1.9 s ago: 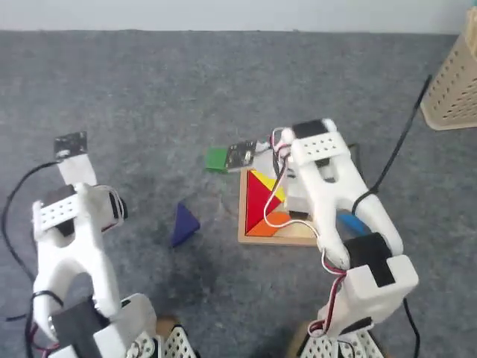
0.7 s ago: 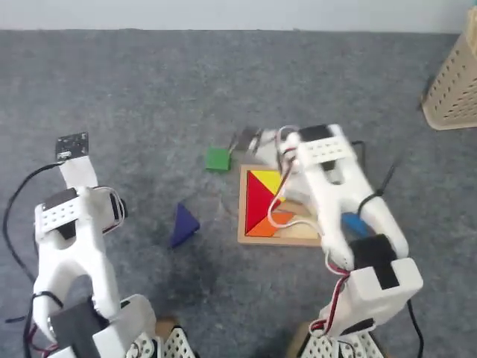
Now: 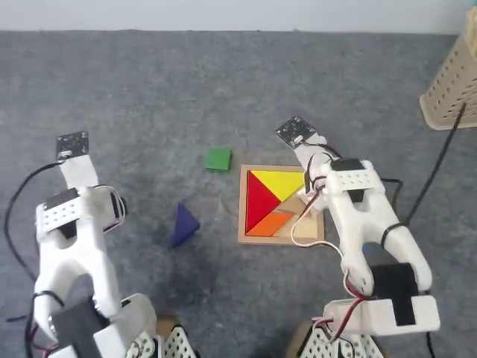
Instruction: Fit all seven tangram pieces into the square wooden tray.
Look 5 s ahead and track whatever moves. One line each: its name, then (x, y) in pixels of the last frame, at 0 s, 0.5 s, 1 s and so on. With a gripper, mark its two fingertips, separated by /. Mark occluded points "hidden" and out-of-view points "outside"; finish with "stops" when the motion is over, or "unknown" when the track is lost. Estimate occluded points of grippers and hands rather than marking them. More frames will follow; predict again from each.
small brown triangle: (294, 206) (294, 206) hidden (294, 206) hidden hidden hidden hidden hidden hidden (307, 228)
right gripper: (306, 202)/(315, 195) (288, 205)/(298, 197) (281, 207)/(292, 198) (284, 210)/(298, 200) (283, 215)/(297, 204) (279, 212)/(293, 201) (287, 208)/(300, 198) (299, 216)/(313, 207) (306, 227)/(320, 218) (301, 216)/(314, 208) (301, 220)/(315, 212)

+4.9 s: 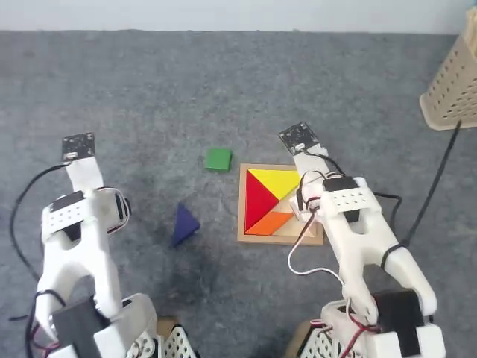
orange parallelogram: (269, 223) (269, 223) (269, 223) (274, 219) (296, 201) (307, 194) (307, 195) (307, 195) hidden hidden hidden
small brown triangle: (308, 227) (302, 232) (299, 233) (299, 232) (300, 227) (300, 227) (300, 227) hidden (300, 227) stops
right gripper: (301, 219)/(315, 210) (300, 226)/(315, 218) (295, 222)/(308, 213) (275, 219)/(286, 209) (298, 194)/(310, 187) (307, 182)/(319, 177) (300, 198)/(311, 192) (292, 230)/(303, 222) (277, 228)/(287, 219) (274, 207)/(284, 199) (284, 223)/(294, 215)

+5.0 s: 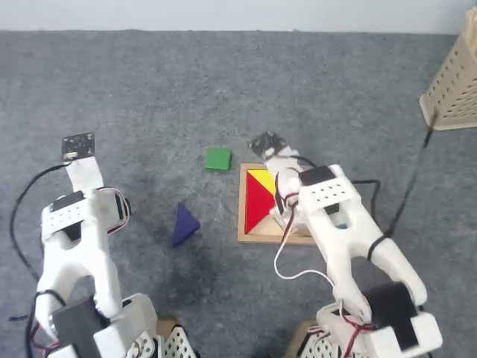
small brown triangle: (299, 225) (297, 222) (293, 211) (293, 207) (293, 204) stops
left gripper: (109, 213)/(124, 211) (109, 213)/(124, 211) (109, 213)/(124, 211) (109, 213)/(124, 211) (109, 213)/(124, 211) (109, 213)/(124, 211) (155, 182)/(174, 184) (195, 162)/(216, 166) (207, 160)/(229, 165) (209, 155)/(230, 161) (209, 152)/(231, 158)
right gripper: (284, 223)/(294, 215) (282, 216)/(293, 208) (294, 198)/(305, 191) (297, 191)/(308, 184) (300, 184)/(312, 178) (303, 177)/(315, 172) (336, 235)/(348, 232) (349, 253)/(361, 251) stops

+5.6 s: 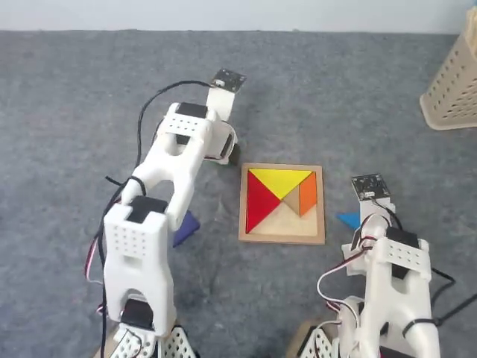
green square: hidden (216, 160) (211, 165) (204, 172) hidden hidden hidden hidden hidden (286, 220) (285, 219)
left gripper: (210, 153)/(234, 160) (206, 155)/(230, 162) (200, 161)/(224, 168) (192, 168)/(215, 177) (204, 177)/(225, 186) (219, 185)/(240, 195) (235, 194)/(255, 205) (259, 204)/(277, 217) (277, 212)/(294, 227) (276, 212)/(303, 234) (264, 212)/(292, 232)

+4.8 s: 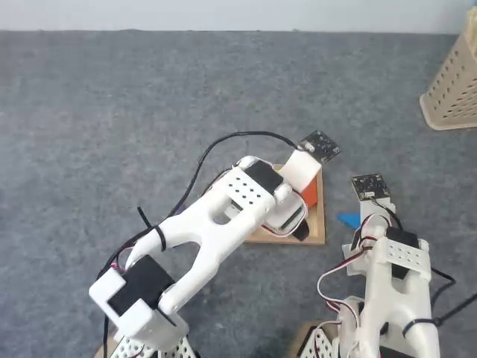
left gripper: (275, 213)/(303, 236) (247, 210)/(275, 225) (198, 201)/(229, 212) (169, 201)/(202, 209) (173, 215)/(205, 224) (176, 226)/(205, 235) (183, 220)/(205, 228) (220, 205)/(240, 214) (269, 202)/(286, 213) (297, 210)/(313, 221) (300, 215)/(316, 225)

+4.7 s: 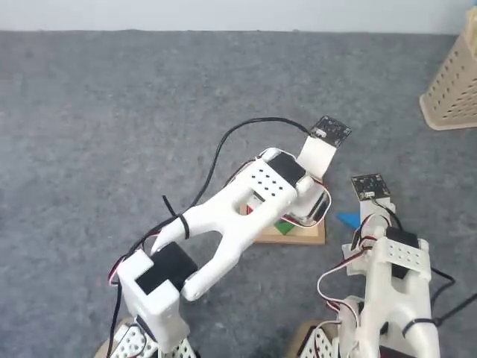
left gripper: (300, 214)/(316, 225) (300, 215)/(317, 225) (298, 213)/(314, 223) (213, 190)/(230, 196) (133, 220)/(149, 221) (132, 230)/(148, 232) stops
right gripper: (350, 254)/(362, 253) (350, 254)/(362, 253) (350, 254)/(362, 253) (346, 251)/(357, 249) (321, 237)/(332, 232) (295, 240)/(306, 232) (294, 235)/(305, 227) (304, 226)/(315, 219) (319, 221)/(330, 216) (309, 223)/(320, 217) (301, 227)/(312, 221)

